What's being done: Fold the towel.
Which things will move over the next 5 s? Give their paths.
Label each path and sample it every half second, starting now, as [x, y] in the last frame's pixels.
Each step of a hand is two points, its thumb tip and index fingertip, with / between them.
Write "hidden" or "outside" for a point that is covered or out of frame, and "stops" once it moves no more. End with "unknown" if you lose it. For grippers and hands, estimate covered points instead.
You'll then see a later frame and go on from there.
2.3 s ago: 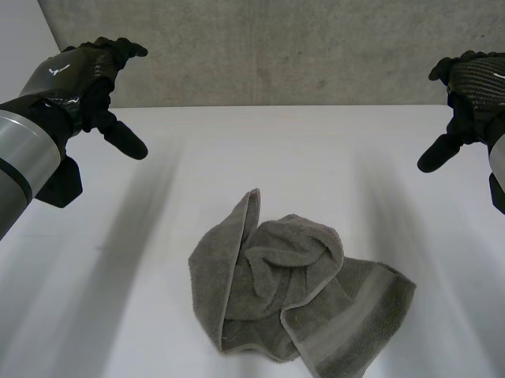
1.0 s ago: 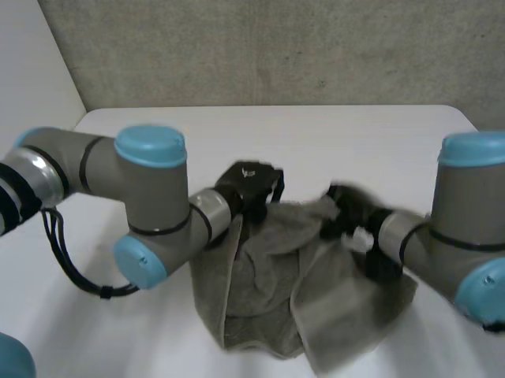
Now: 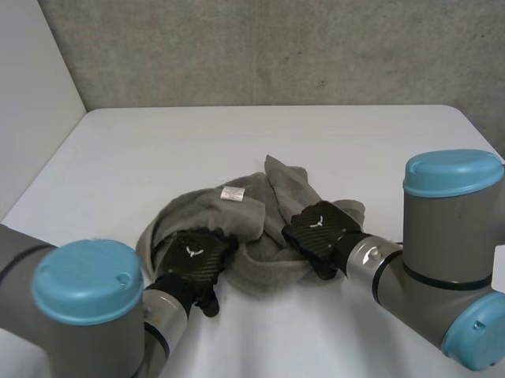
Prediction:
gray towel: [252, 227] [267, 229] [276, 233] [270, 118] [275, 166] [271, 199] [265, 205] [268, 205] [264, 206] [256, 223] [254, 83]
left hand: [212, 313]/[236, 243] [243, 229]/[282, 157] [262, 224]/[282, 207] [190, 49]/[200, 38] [156, 174]/[167, 161] [160, 243]/[182, 179] [196, 293]/[232, 219] [203, 275]/[225, 232] [172, 221]/[188, 197] [134, 169]/[151, 150] [107, 4]/[118, 0]
right hand: [316, 264]/[287, 238] [325, 261]/[292, 232] [327, 277]/[292, 248] [347, 66]/[328, 45] [323, 185]/[296, 158] [317, 232]/[289, 199] [324, 198]/[308, 180] [329, 197]/[313, 180] [345, 198]/[324, 178] [353, 197]/[331, 176] [371, 4]/[359, 0]

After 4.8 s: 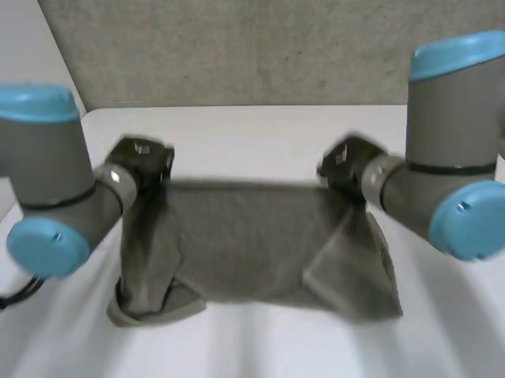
gray towel: [256, 248] [243, 128] [238, 179] [240, 192] [245, 183] [250, 141] [253, 83] [243, 129] [238, 192] [240, 202] [239, 205]
left hand: [158, 187]/[167, 176] [133, 128]/[143, 117] [145, 226]/[153, 208] [140, 233]/[149, 212] [136, 224]/[145, 203] [121, 148]/[132, 132] [100, 28]/[113, 22] [133, 156]/[142, 144] [143, 244]/[153, 198] [143, 259]/[151, 220] [141, 268]/[155, 235]
right hand: [335, 191]/[322, 175] [342, 120]/[324, 103] [337, 221]/[318, 183] [352, 249]/[336, 203] [370, 213]/[362, 187] [400, 122]/[396, 113] [436, 20]/[428, 19] [390, 138]/[375, 118] [384, 224]/[369, 203] [396, 232]/[386, 219] [398, 232]/[389, 220]

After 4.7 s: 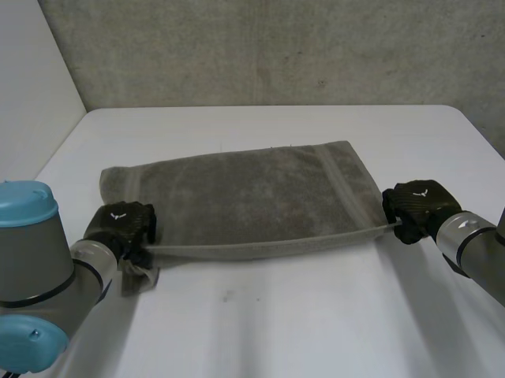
gray towel: [240, 203] [239, 206] [243, 194] [255, 162] [267, 129] [267, 127] [256, 109] [252, 157] [252, 196] [261, 200] [261, 211]
left hand: [147, 262]/[151, 240] [137, 272]/[157, 232] [123, 250]/[151, 203] [101, 181]/[126, 140] [80, 113]/[100, 77] [107, 74]/[123, 59] [117, 148]/[128, 134] [124, 211]/[133, 193] [121, 257]/[130, 235] [89, 232]/[106, 210] [109, 216]/[129, 182]
right hand: [398, 232]/[390, 220] [397, 232]/[388, 220] [411, 202]/[400, 188] [445, 127]/[433, 108] [479, 52]/[465, 28] [436, 28]/[425, 6] [397, 126]/[379, 98] [413, 175]/[401, 156] [431, 219]/[421, 206] [445, 229]/[428, 211] [419, 199]/[404, 175]

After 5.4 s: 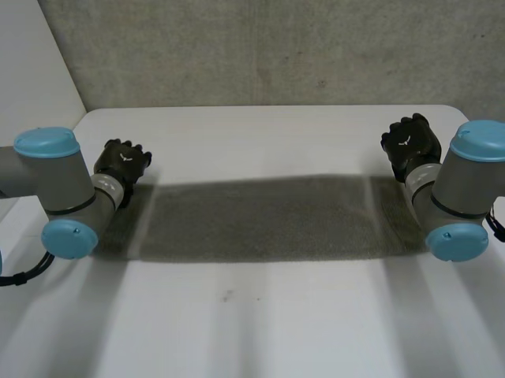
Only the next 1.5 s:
gray towel: [262, 220] [260, 222] [257, 223] [296, 231]
left hand: [125, 203]/[148, 160] [132, 207]/[148, 148] [140, 211]/[147, 137] [136, 207]/[142, 132]
right hand: [398, 175]/[384, 146] [407, 213]/[395, 186] [417, 251]/[405, 225] [418, 197]/[404, 169]

